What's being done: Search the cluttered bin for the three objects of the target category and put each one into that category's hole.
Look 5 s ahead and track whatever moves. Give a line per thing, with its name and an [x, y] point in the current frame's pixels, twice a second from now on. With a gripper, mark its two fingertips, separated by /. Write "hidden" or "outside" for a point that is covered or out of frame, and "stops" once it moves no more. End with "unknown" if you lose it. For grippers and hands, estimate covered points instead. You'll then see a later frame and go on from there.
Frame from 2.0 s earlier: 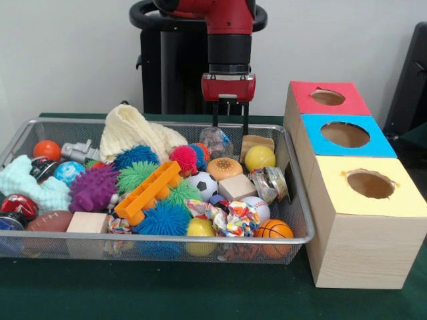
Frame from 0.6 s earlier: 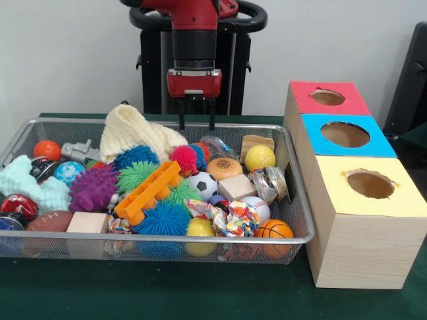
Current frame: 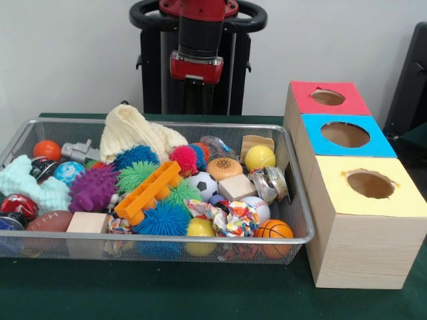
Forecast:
gripper: [201, 112]/[182, 109] [193, 108]/[175, 106] [190, 95]/[171, 91] [193, 83]/[173, 78] [208, 105]/[187, 101] [228, 123]/[206, 120] [254, 139]/[231, 138] [263, 153]/[240, 153] [238, 157]/[215, 156] [203, 157]/[180, 156] [239, 151]/[219, 152]

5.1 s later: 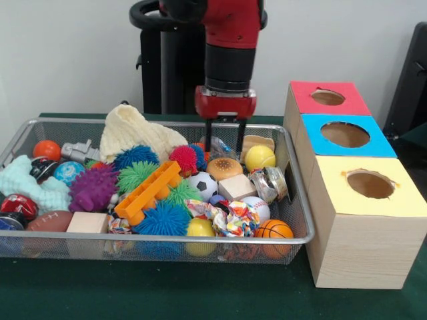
gripper: [237, 152]/[216, 152] [273, 137]/[257, 140] [256, 134]/[239, 137] [221, 132]/[202, 134] [208, 129]/[189, 131] [236, 127]/[217, 130] [247, 127]/[228, 130] [238, 135]/[219, 138] [233, 142]/[214, 145] [234, 144]/[215, 146] [235, 137]/[215, 140]

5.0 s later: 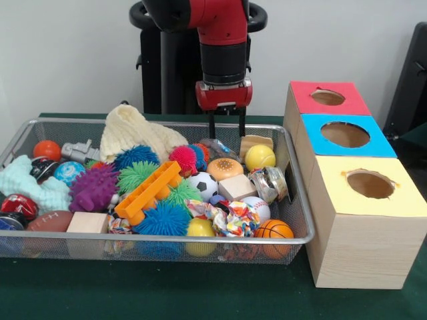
gripper: [235, 138]/[215, 140] [235, 134]/[214, 137] [235, 136]/[215, 139] [236, 136]/[216, 139] [240, 134]/[221, 139] [250, 133]/[230, 138] [260, 131]/[240, 136] [255, 133]/[235, 140] [245, 145]/[225, 152] [244, 150]/[224, 157] [260, 150]/[243, 158]

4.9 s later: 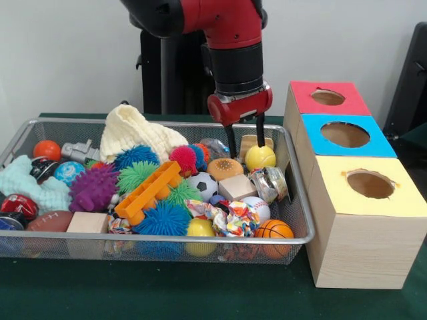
crushed clear plastic bottle: [216, 151] [218, 151] [218, 151] [217, 153] [225, 149] [235, 143] [216, 140] [191, 137] [190, 137] [190, 136] [193, 135]
brown cardboard piece: [256, 148] [256, 148] [256, 148] [256, 148] [257, 148] [257, 147] [241, 146] [221, 146] [222, 146] [224, 146] [227, 146]
yellow tennis ball: [260, 159] [260, 159] [260, 159] [260, 159] [261, 158] [261, 158] [253, 157] [244, 157] [249, 156] [252, 156] [255, 156]
gripper: [256, 150]/[238, 158] [271, 150]/[257, 158] [247, 150]/[230, 159] [215, 153]/[197, 161] [246, 152]/[232, 160] [270, 144]/[259, 151] [255, 146]/[242, 153] [232, 147]/[217, 154] [232, 146]/[216, 153] [230, 143]/[214, 150] [237, 131]/[221, 138]

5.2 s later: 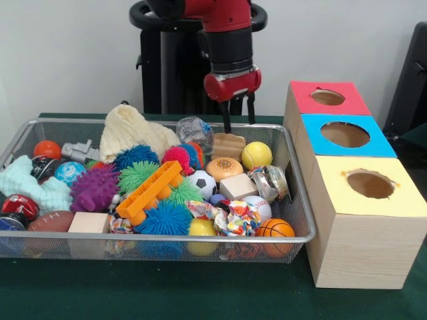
gripper: [248, 127]/[233, 133] [286, 119]/[273, 126] [275, 118]/[260, 125] [238, 120]/[220, 126] [223, 119]/[204, 125] [243, 119]/[226, 125] [239, 121]/[222, 128] [224, 124]/[205, 131] [227, 124]/[208, 132] [230, 125]/[212, 133] [224, 127]/[206, 135]

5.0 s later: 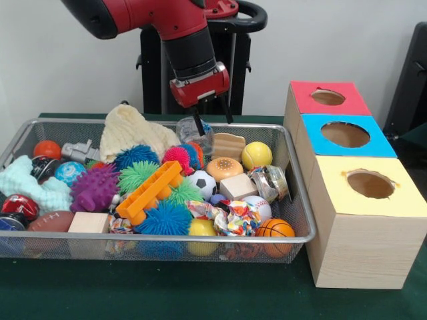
crushed clear plastic bottle: [195, 135] [195, 135] [195, 135] [195, 135] [195, 135] [214, 140] [226, 144] stops
gripper: [224, 127]/[206, 135] [213, 129]/[204, 134] [208, 132]/[208, 132] [208, 132]/[208, 132] [208, 132]/[208, 132] [217, 128]/[199, 136] [217, 128]/[199, 136] [209, 132]/[209, 132] [226, 129]/[216, 134] [219, 132]/[201, 140] [196, 140]/[176, 146]

